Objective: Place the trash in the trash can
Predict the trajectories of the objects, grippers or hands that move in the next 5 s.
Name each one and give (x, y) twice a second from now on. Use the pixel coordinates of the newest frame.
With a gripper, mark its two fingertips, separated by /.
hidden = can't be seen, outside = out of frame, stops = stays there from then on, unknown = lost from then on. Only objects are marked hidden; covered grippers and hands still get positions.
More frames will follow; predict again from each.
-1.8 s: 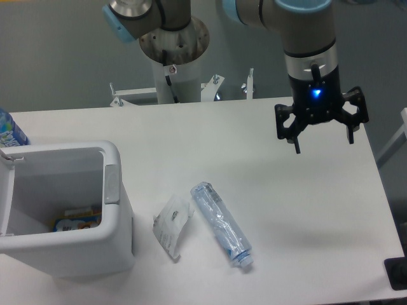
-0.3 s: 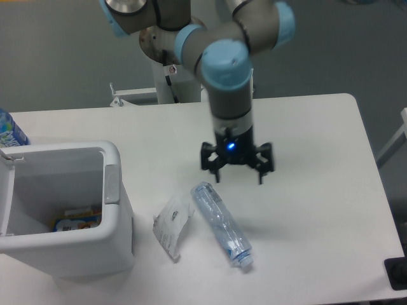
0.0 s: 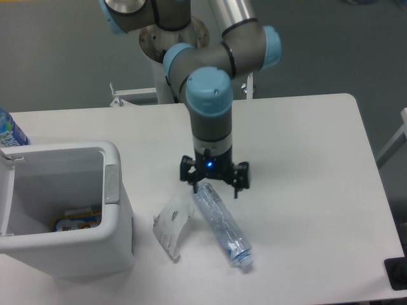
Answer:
white crumpled wrapper: (172, 226) (172, 226) (172, 226) (172, 227) (180, 243) (191, 271) (189, 273) (136, 235) (88, 213) (59, 205) (70, 216)
gripper: (234, 196)/(197, 191) (209, 211)/(174, 205) (202, 215)/(168, 207) (185, 214)/(185, 214) (187, 220)/(187, 220) (191, 248)/(191, 248) (206, 251)/(206, 251) (143, 197)/(143, 197) (70, 180)/(70, 180) (56, 175)/(54, 173) (85, 181)/(35, 161)

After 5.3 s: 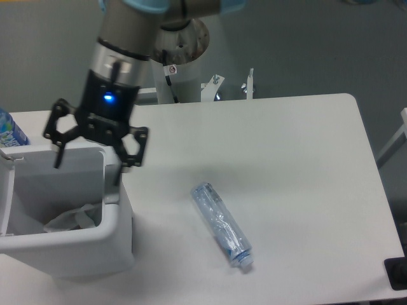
gripper: (116, 182)/(62, 166) (201, 205)/(149, 206) (261, 230)/(219, 238) (278, 257)/(241, 270) (272, 261)/(238, 273) (273, 259)/(240, 272) (268, 261)/(237, 273) (262, 261)/(238, 271) (261, 263)/(241, 271) stops

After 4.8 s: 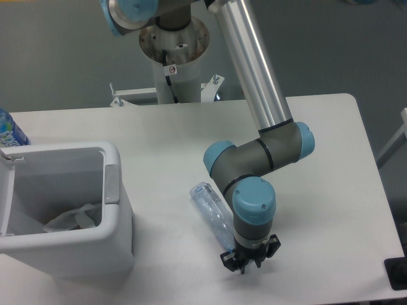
clear plastic bottle: (221, 224) (225, 223) (227, 222) (229, 223) (234, 223) (239, 224) (240, 227) (241, 229) (242, 232) (242, 234) (243, 236)
gripper: (259, 264)/(242, 270) (258, 264)/(243, 270) (259, 265)/(245, 271) (260, 266)/(246, 271) (266, 265)/(252, 270) (273, 263)/(258, 269) (273, 264)/(259, 269) (272, 266)/(260, 270) (274, 266)/(262, 270) (272, 266)/(263, 270) (270, 266)/(265, 268)

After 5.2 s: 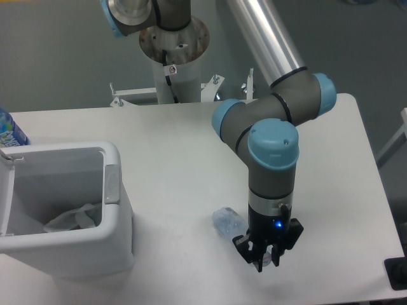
clear plastic bottle: (243, 236) (240, 239) (249, 239) (255, 224) (231, 196) (190, 165) (89, 149) (53, 160) (56, 181) (58, 190) (67, 216)
gripper: (270, 265)/(265, 267) (266, 264)/(261, 266) (279, 261)/(274, 262) (293, 230)/(286, 231) (281, 191)/(273, 193) (221, 136)/(213, 137) (74, 123)/(64, 122) (54, 154)/(46, 153) (60, 190)/(52, 190) (62, 195)/(52, 194) (86, 188)/(27, 181)

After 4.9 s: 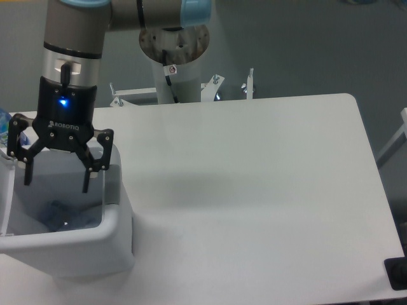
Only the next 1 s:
gripper: (85, 189)/(27, 181) (194, 180)/(137, 187) (284, 162)/(233, 168)

